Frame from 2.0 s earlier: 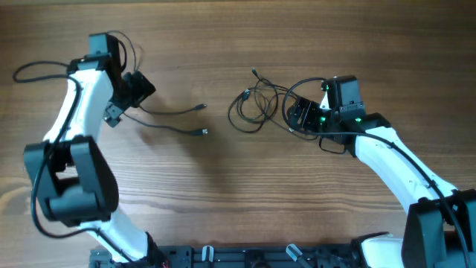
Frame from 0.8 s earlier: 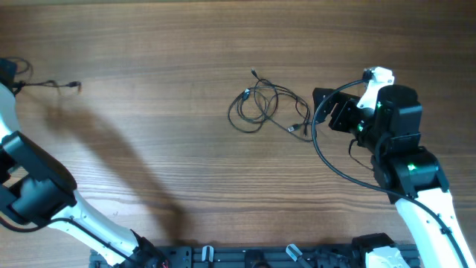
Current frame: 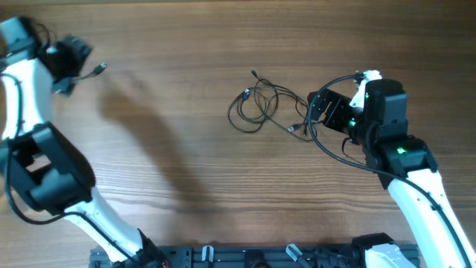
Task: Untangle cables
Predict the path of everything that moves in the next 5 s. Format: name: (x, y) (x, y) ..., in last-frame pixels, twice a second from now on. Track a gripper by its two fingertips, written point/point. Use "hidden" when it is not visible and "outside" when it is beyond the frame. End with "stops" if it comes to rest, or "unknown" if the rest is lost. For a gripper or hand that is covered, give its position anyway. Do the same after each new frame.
coiled black cable: (263, 109) (264, 110) (265, 111) (266, 111) (254, 112) (224, 115) (195, 118) (183, 119) (183, 119) (135, 110) (82, 153)
thin black cable: (283, 110) (283, 110) (283, 110) (283, 110) (278, 115) (265, 127) (252, 138) (247, 143) (247, 143) (341, 103) (357, 82)
robot's left gripper: (76, 82)/(91, 52) (270, 96)/(299, 77) (292, 111)/(307, 102) (293, 111)/(294, 111) (291, 113)/(291, 113) (145, 56)/(145, 56) (104, 65)/(104, 65) (123, 62)/(123, 62) (124, 63)/(124, 63) (44, 91)/(44, 91) (27, 96)/(27, 96)
robot's right gripper: (311, 96)/(341, 108) (365, 122)/(382, 156) (363, 127)/(382, 161) (340, 121)/(357, 144) (317, 130)/(318, 132) (392, 124)/(392, 125) (386, 104)/(406, 130) (220, 142)/(243, 124) (199, 172)/(209, 149) (360, 77)/(360, 77) (346, 73)/(346, 73)

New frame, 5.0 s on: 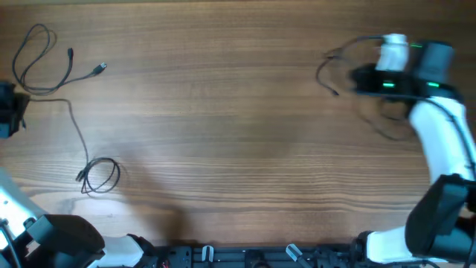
coiled black cable: (82, 153) (92, 158) (119, 168) (119, 168) (55, 151) (28, 144) stops
thin black cable: (357, 82) (300, 106) (300, 106) (300, 106) (300, 106) (300, 106) (300, 106) (302, 109) (301, 109) (304, 123) (312, 132)
robot's left gripper: (27, 96)/(27, 96) (69, 126)/(69, 126) (102, 197)/(105, 169) (99, 191)/(100, 187) (2, 160)/(2, 160) (4, 162)/outside (121, 74)/(142, 47) (253, 106)/(267, 106) (255, 115)/(255, 115) (275, 133)/(275, 133) (289, 145)/(289, 145)
robot's right gripper: (346, 73)/(346, 73) (304, 97)/(335, 106) (304, 99)/(334, 107) (304, 101)/(335, 110) (305, 105)/(335, 114) (303, 107)/(333, 117) (311, 97)/(341, 111) (360, 116)/(385, 144) (343, 127)/(349, 145) (306, 101)/(309, 103) (308, 107)/(323, 129)

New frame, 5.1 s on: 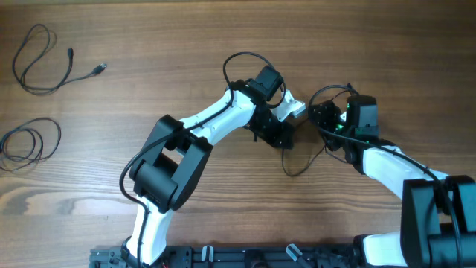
thin black cable: (314, 132) (318, 130) (318, 130) (318, 130) (321, 132) (325, 133) (326, 134) (317, 138) (296, 146) (153, 100) (131, 97)
robot's left gripper: (292, 147)/(292, 147) (252, 122)/(274, 124) (287, 107)/(317, 119) (318, 97)/(331, 128) (328, 102)/(328, 102) (343, 107)/(359, 134) (328, 115)/(354, 125) (323, 124)/(340, 131) (313, 129)/(313, 129) (150, 31)/(150, 31) (136, 72)/(139, 72)
robot's right gripper: (309, 109)/(321, 128) (321, 117)/(340, 142) (411, 109)/(433, 144) (416, 117)/(441, 151) (414, 121)/(440, 154) (414, 121)/(440, 154) (412, 124)/(439, 157) (408, 126)/(435, 158) (407, 125)/(434, 157) (401, 118)/(426, 150) (396, 113)/(417, 145)

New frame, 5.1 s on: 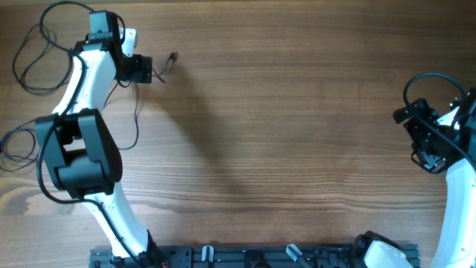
robot's left gripper: (120, 72)/(147, 75) (57, 56)/(110, 51) (76, 191)/(129, 180) (92, 261)/(148, 267) (117, 141)/(160, 145) (132, 142)/(170, 143) (132, 142)/(170, 143) (128, 141)/(168, 143) stops
robot's right gripper: (396, 112)/(417, 145) (399, 103)/(421, 133) (402, 99)/(425, 127) (401, 99)/(424, 128) (399, 102)/(422, 130) (398, 103)/(421, 132) (399, 99)/(428, 122) (394, 116)/(437, 126) (346, 169)/(392, 151) (332, 193)/(373, 168) (345, 173)/(394, 152)

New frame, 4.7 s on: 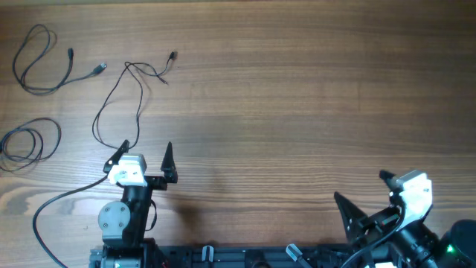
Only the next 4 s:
robot's right gripper: (336, 193)/(379, 173) (343, 149)/(392, 127) (331, 142)/(376, 126) (328, 143)/(370, 132) (326, 144)/(366, 134) (334, 142)/(376, 132) stops

